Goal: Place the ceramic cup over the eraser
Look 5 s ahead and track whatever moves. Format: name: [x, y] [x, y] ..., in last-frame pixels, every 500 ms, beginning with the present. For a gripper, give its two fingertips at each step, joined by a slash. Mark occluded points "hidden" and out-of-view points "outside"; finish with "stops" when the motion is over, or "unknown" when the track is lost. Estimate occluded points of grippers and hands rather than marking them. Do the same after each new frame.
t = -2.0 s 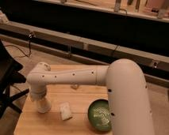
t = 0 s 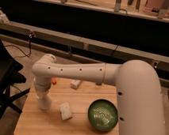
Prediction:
white ceramic cup: [44, 102] [44, 102] [43, 101] [44, 100] [45, 98] [46, 97] [46, 96] [48, 94] [48, 93] [51, 94] [51, 94]
robot's right gripper: [46, 102]/[34, 90] [48, 100]/[33, 88] [47, 100]/[33, 90] [48, 103]/[35, 93] [45, 101]/[39, 97] [43, 98]/[42, 97] [45, 93]/[44, 92] [49, 93]/[44, 89] [53, 95]/[40, 84] [53, 94]/[41, 83] [49, 94]/[42, 87]

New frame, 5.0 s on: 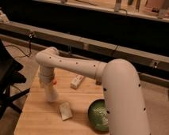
white ceramic cup: [51, 94] [51, 94] [51, 94] [51, 93] [50, 92] [50, 91] [50, 84] [54, 82] [59, 79] [63, 77] [67, 75]
robot's right gripper: [49, 94]/[42, 87] [52, 94]/[39, 83] [53, 93]/[39, 82] [55, 93]/[43, 83] [53, 94]/[46, 88] [48, 88]/[48, 87] [49, 81]/[48, 80] [51, 79]/[51, 78] [59, 75]/[58, 74] [70, 70]/[69, 69] [75, 68]/[74, 67]

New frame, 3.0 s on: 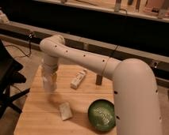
white ceramic cup: [50, 84] [54, 82] [59, 79] [63, 77] [67, 75] [72, 73] [76, 70] [81, 68] [85, 66] [90, 63] [94, 61]
robot's right gripper: [49, 81]/[48, 80] [51, 79]/[51, 78] [59, 75]/[58, 74] [70, 70]/[69, 69] [75, 68]/[74, 67] [80, 64]/[79, 63] [85, 60]/[84, 59] [89, 59]/[89, 58] [92, 58]/[91, 57] [95, 58]/[94, 57] [96, 59]/[96, 58]

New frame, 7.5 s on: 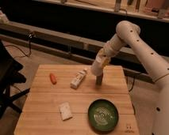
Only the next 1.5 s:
robot's right gripper: [99, 64]/[99, 63] [99, 65]/[99, 64] [100, 65]/[100, 64] [100, 69]/[98, 62]

